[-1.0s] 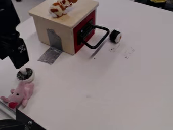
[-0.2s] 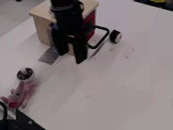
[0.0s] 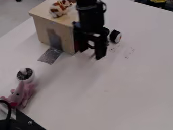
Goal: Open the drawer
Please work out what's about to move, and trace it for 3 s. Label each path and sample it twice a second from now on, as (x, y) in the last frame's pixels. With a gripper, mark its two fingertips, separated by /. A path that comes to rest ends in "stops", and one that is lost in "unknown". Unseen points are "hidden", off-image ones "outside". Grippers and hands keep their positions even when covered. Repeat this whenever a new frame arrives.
wooden drawer with red front: (71, 27) (71, 27) (71, 27) (73, 28) (81, 31) (91, 35) (99, 37)
toy sushi roll: (115, 36) (115, 36) (115, 36) (117, 37) (124, 38) hidden hidden
black robot gripper: (83, 51)/(100, 58) (97, 34)/(112, 44) (95, 36)/(109, 46) (95, 51)/(105, 58) (107, 55)/(111, 58) (119, 59)/(123, 62) (128, 59)/(134, 64)

